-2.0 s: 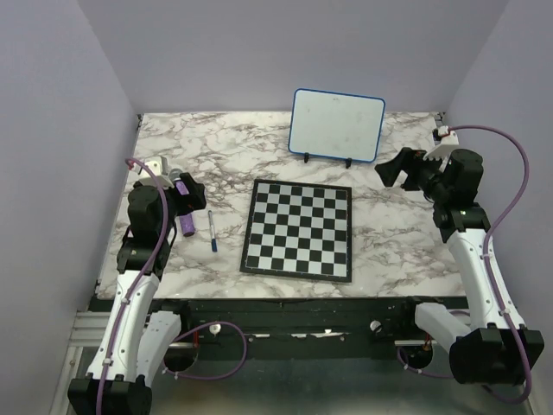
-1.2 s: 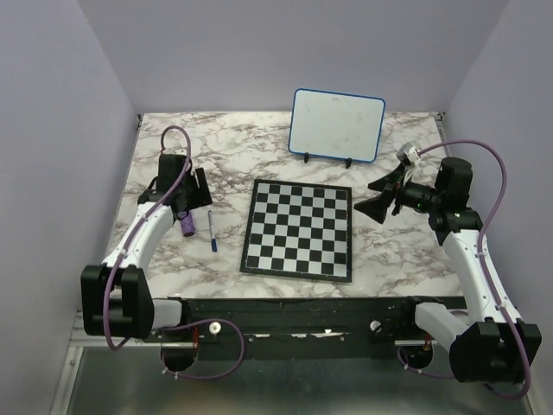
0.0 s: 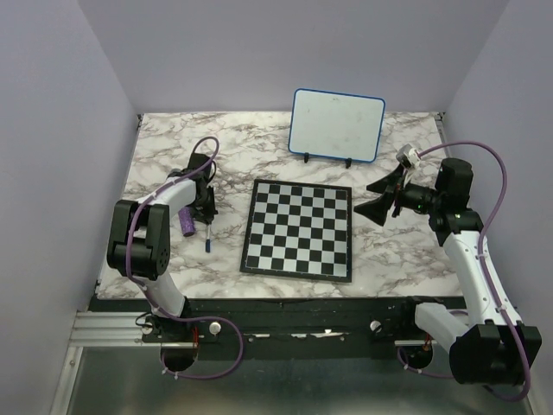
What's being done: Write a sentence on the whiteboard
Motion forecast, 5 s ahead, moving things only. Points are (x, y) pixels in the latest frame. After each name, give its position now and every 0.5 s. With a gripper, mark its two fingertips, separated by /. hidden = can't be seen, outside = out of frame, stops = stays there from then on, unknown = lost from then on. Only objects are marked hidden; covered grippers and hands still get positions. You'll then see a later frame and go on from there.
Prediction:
white marker pen: (208, 231) (218, 204) (292, 199) (312, 200) (316, 195) (316, 208) (313, 231) (309, 244) stops
blue marker cap: (207, 246) (219, 219) (298, 221) (319, 221) hidden hidden hidden hidden hidden hidden hidden
robot's left gripper: (211, 221)/(211, 221) (218, 189)/(218, 189) (290, 186)/(290, 186) (312, 192)/(312, 192) (315, 189)/(315, 189) (266, 194)/(284, 215) (298, 229)/(301, 256) (309, 232)/(310, 251) (310, 237)/(310, 251) (308, 245)/(308, 254) (311, 242)/(311, 251)
robot's right gripper: (356, 207)/(368, 187) (345, 221)/(350, 197) (321, 231)/(322, 211) (317, 224)/(319, 208) (316, 218)/(317, 217) (324, 221)/(324, 218) (322, 247)/(321, 244) (317, 258)/(316, 255) stops

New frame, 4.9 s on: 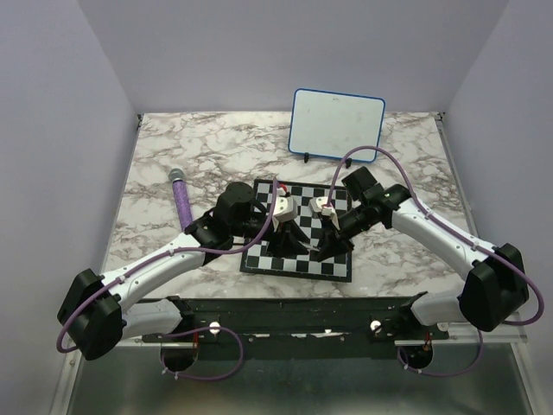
white marker pen: (307, 246) (307, 246) (306, 246) (304, 244) (302, 241) (304, 242) (308, 248) (308, 252) (307, 253) stops
robot's left gripper: (310, 242)/(310, 252) (311, 242)/(311, 251) (310, 246)/(310, 250) (307, 242)/(307, 243) (292, 240)/(293, 240) (303, 239)/(303, 239) (301, 235)/(307, 249) (302, 253)/(306, 265) (304, 256)/(307, 265) (308, 258)/(309, 263) (308, 263)/(308, 263)
robot's right gripper: (316, 258)/(315, 255) (316, 258)/(315, 255) (316, 258)/(315, 255) (319, 266)/(313, 250) (322, 260)/(315, 239) (317, 252)/(315, 246) (318, 253)/(316, 250) (319, 258)/(317, 255) (317, 260)/(316, 258) (317, 260)/(316, 258) (322, 268)/(314, 249)

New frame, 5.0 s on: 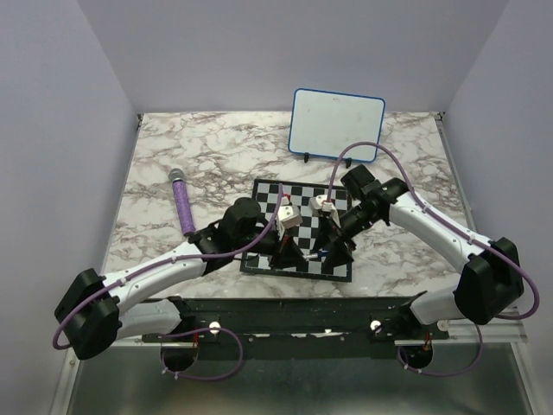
white marker pen: (308, 257) (304, 252) (302, 250) (287, 244) (258, 223) (244, 212) (241, 209) (235, 205) (229, 200) stops
blue marker cap: (323, 254) (318, 248) (316, 246) (323, 239) hidden hidden (379, 207) stops
robot's left gripper: (308, 263)/(308, 263) (298, 261)/(298, 261) (303, 258)/(303, 258) (287, 252)/(287, 252) (255, 226)/(255, 226) (245, 216)/(245, 216) (243, 214)/(243, 214) (236, 209)/(236, 209) (231, 206)/(231, 206) stops
robot's right gripper: (322, 268)/(314, 249) (329, 252)/(321, 231) (317, 246)/(317, 246) (323, 238)/(323, 238) (367, 205)/(367, 205) (386, 204)/(388, 204) (384, 200)/(395, 198) (380, 146)/(395, 141) (380, 128)/(391, 129) (373, 128)/(380, 131) (371, 123)/(375, 126)

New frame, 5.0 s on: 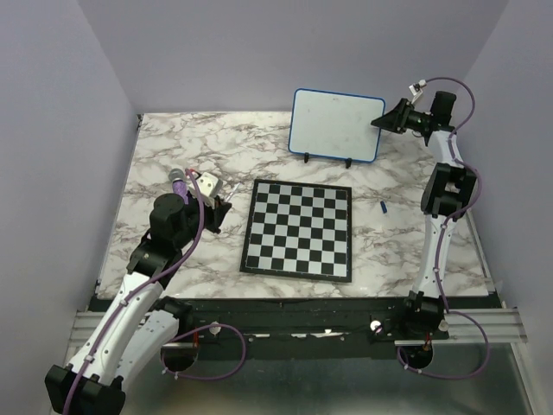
blue-framed whiteboard: (336, 125) (336, 125) (336, 125) (336, 125) (335, 126) (337, 123) (338, 122) (339, 125) (337, 119) (305, 143) (274, 160)
robot's right gripper: (371, 123)/(375, 126) (372, 121)/(374, 123) (373, 124)/(373, 128) (373, 124)/(372, 129) (372, 126)/(371, 129) (373, 126)/(373, 126) (376, 123)/(376, 123) (376, 124)/(376, 124) (376, 118)/(375, 118) (350, 132)/(350, 132) (316, 150)/(315, 151)

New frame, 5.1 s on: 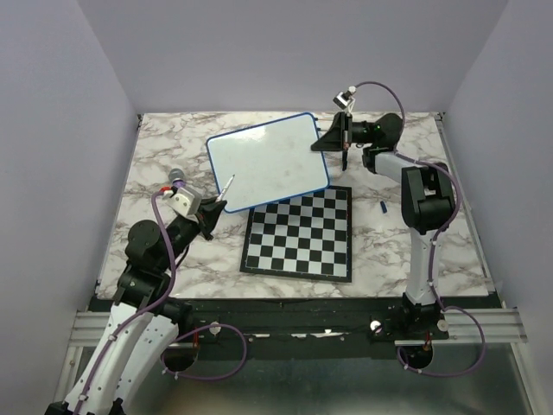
white marker pen: (223, 193) (210, 185) (214, 188) (221, 191) (231, 188) (242, 172) (245, 147) (247, 146) (251, 147) stops
blue-framed whiteboard: (268, 163) (256, 118) (272, 124) (289, 145) (299, 151) stops
robot's left gripper: (225, 199)/(225, 199) (214, 191)/(214, 191) (216, 194)/(216, 194) (223, 197)/(223, 197) (238, 196)/(238, 196) (243, 174)/(243, 174) (247, 150)/(247, 150) (252, 147)/(252, 147) (252, 154)/(252, 154) stops
robot's right gripper: (312, 147)/(311, 147) (301, 110)/(301, 110) (309, 118)/(309, 117) (318, 148)/(319, 147) (336, 157)/(337, 156) stops

